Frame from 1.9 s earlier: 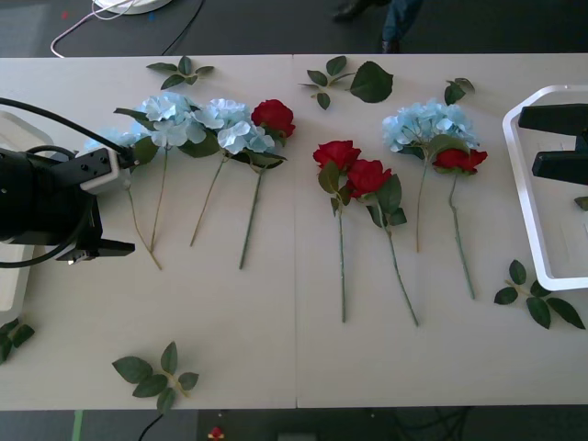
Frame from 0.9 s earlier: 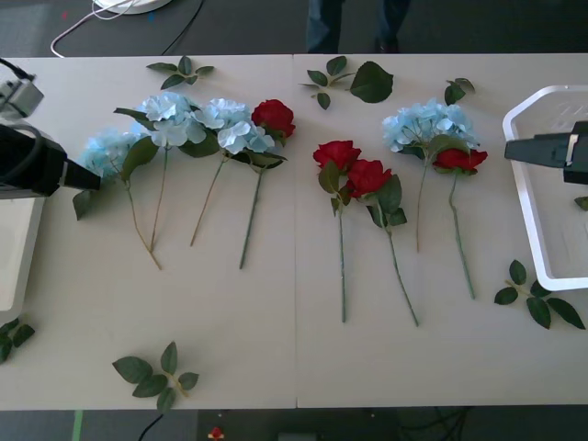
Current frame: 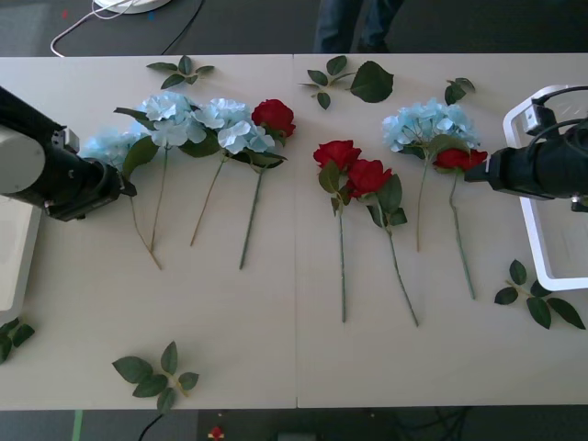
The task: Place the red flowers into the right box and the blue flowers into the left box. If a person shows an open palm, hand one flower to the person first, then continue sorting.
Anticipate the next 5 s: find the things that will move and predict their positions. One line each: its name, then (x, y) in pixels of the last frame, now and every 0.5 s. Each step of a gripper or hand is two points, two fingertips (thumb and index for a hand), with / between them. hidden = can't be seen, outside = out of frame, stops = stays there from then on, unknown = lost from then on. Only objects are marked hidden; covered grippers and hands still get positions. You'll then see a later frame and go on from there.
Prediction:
blue hydrangea: (427, 153) (427, 153) (427, 153) (425, 153) (424, 154) (433, 148) (449, 143) stops
red rose: (458, 200) (458, 200) (458, 200) (458, 200) (460, 200) (496, 156) (533, 63) (469, 26) (417, 10) hidden hidden
left gripper: (135, 195)/(135, 188) (147, 207)/(153, 198) (129, 208)/(149, 199) (120, 202)/(129, 198) (119, 201)/(125, 198) stops
right gripper: (465, 173)/(465, 178) (450, 182)/(450, 189) (437, 186)/(440, 194) (442, 187)/(454, 193) (448, 188)/(457, 191) (484, 148)/(488, 153) (514, 65)/(519, 71) (466, 19)/(472, 27) (420, 2)/(424, 10) (396, 0)/(404, 8) (396, 48)/(399, 56)
human hand: outside outside (309, 72)/(252, 135) (323, 78)/(262, 136) (324, 81)/(262, 138) (324, 82)/(263, 139) (331, 79)/(274, 136) (395, 84)/(367, 136) (397, 79)/(394, 119) outside outside

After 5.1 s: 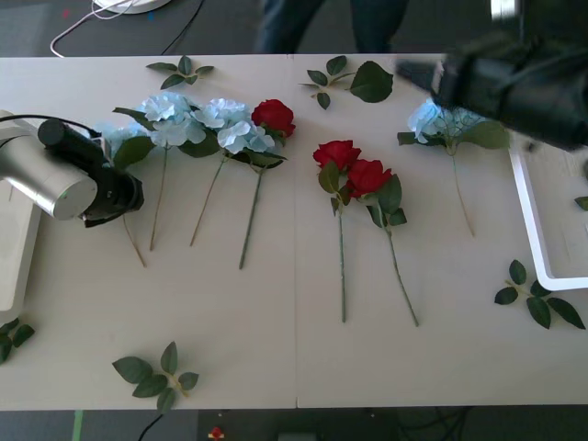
blue hydrangea: (114, 175) (69, 119) (5, 51) hidden hidden hidden hidden hidden hidden hidden hidden
blue hydrangea: (453, 142) (453, 142) (453, 142) (453, 142) (452, 140) (445, 113) (414, 42) (359, 13) (309, 5) (276, 8) (250, 9)
left gripper: (118, 197)/(123, 194) (58, 147)/(64, 143) outside outside outside outside outside outside outside outside outside
right gripper: (398, 64)/(399, 72) (489, 143)/(489, 150) (452, 154)/(453, 162) (438, 169)/(446, 175) (450, 167)/(456, 170) (440, 144)/(446, 148) (403, 64)/(408, 71) (352, 8)/(357, 14) (305, 0)/(310, 4) (270, 0)/(276, 5) (265, 26)/(270, 33)
human hand: outside outside outside outside (232, 48)/(175, 140) (228, 94)/(176, 178) (253, 91)/(211, 166) (301, 85)/(285, 143) (326, 77)/(334, 117) (297, 79)/(309, 118) (275, 81)/(289, 118)

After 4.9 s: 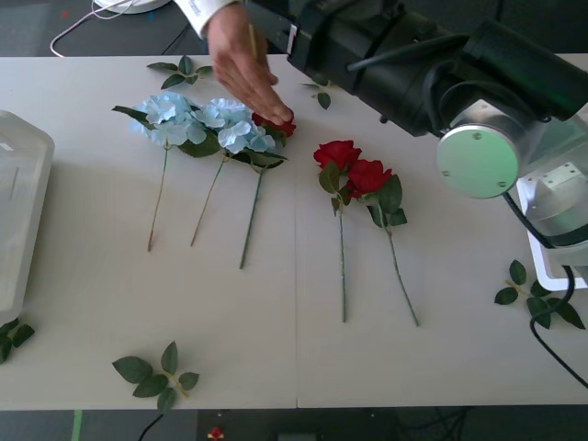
red rose: (382, 218) (382, 218) (382, 218) (382, 218) (382, 218) (380, 217) (418, 191) hidden hidden hidden hidden
left gripper: outside outside outside outside (24, 185)/(33, 174) (101, 181)/(120, 173) (150, 181)/(179, 176) (155, 181)/(189, 179) (163, 178)/(181, 178) (166, 177)/(173, 177) (165, 177)/(172, 177)
right gripper: (242, 0)/(248, 6) (357, 130)/(358, 137) (384, 214)/(386, 221) (367, 212)/(376, 218) (368, 211)/(385, 209) (373, 209)/(383, 208) (416, 184)/(422, 185) outside outside outside outside

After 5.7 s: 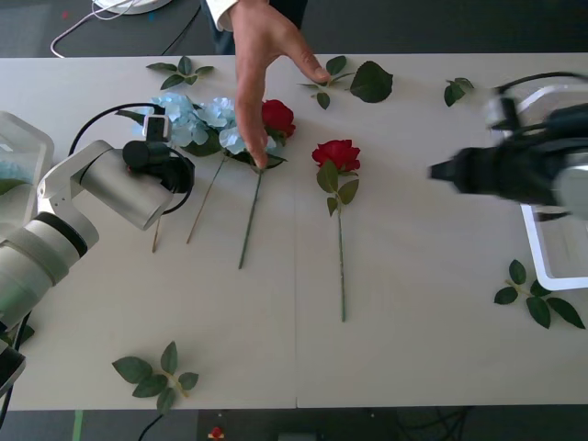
red rose: (338, 204) (338, 204) (338, 204) (338, 204) (338, 204) (340, 176) (356, 109) (360, 62) hidden hidden hidden
right gripper: (430, 168)/(431, 175) (387, 181)/(397, 186) (343, 194)/(363, 196) (322, 201)/(342, 202) (333, 201)/(342, 201) (337, 176)/(343, 177) (347, 112)/(354, 117) (333, 55)/(340, 59) (301, 35)/(310, 36) (270, 16)/(280, 14) (283, 28)/(293, 22)
human hand: (325, 79)/(262, 166) (316, 78)/(255, 165) (306, 76)/(248, 164) (295, 78)/(240, 166) (280, 86)/(230, 172) (267, 98)/(231, 180) (271, 108)/(246, 181) (288, 111)/(268, 177) outside outside outside

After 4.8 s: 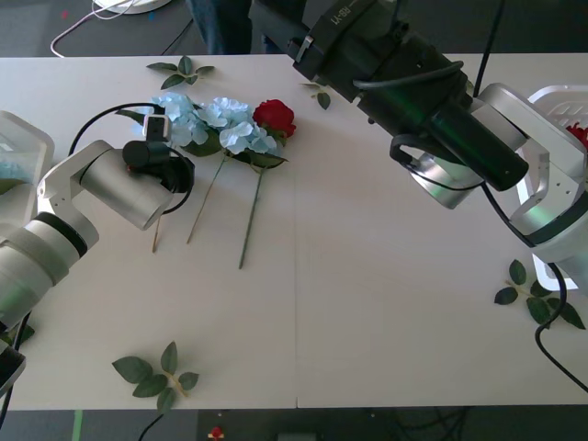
blue hydrangea: (169, 149) (166, 148) (105, 128) (14, 115) (3, 165) (3, 165) (4, 168) (7, 178) (10, 191) stops
left gripper: (164, 177)/(170, 177) (161, 177)/(167, 177) (92, 164)/(99, 163) outside outside outside outside outside outside outside outside
right gripper: (251, 5)/(262, 0) (332, 64)/(340, 55) (429, 82)/(412, 94) (526, 82)/(488, 128) (560, 99)/(534, 175) (567, 107)/(539, 184) stops
human hand: outside outside outside (256, 57)/(246, 80) (299, 34)/(225, 130) (288, 41)/(215, 138) (292, 40)/(219, 137) (296, 36)/(222, 135) (298, 33)/(224, 134) (301, 33)/(226, 137) (302, 28)/(225, 134)

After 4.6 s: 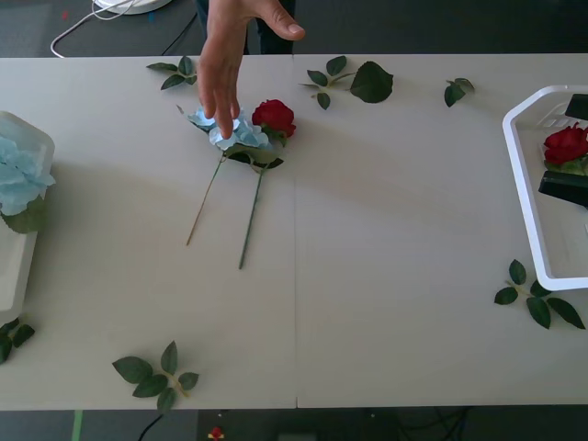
blue hydrangea: (226, 152) (226, 152) (226, 152) (226, 152) (226, 152) (226, 152) (226, 152) (214, 147) (172, 126) (74, 95) (3, 41)
left gripper: outside outside (50, 177)/(58, 170) (138, 178)/(153, 175) (193, 188)/(213, 192) (202, 187)/(229, 196) (201, 184)/(225, 191) (191, 178)/(196, 182) (146, 165)/(151, 168) (51, 139)/(57, 140) (3, 50)/(10, 48)
human hand: (302, 34)/(227, 138) (301, 27)/(225, 133) (303, 8)/(226, 121) outside outside outside (231, 11)/(253, 21) (200, 9)/(208, 70) (209, 21)/(224, 111) (186, 38)/(208, 126) (150, 54)/(177, 126)

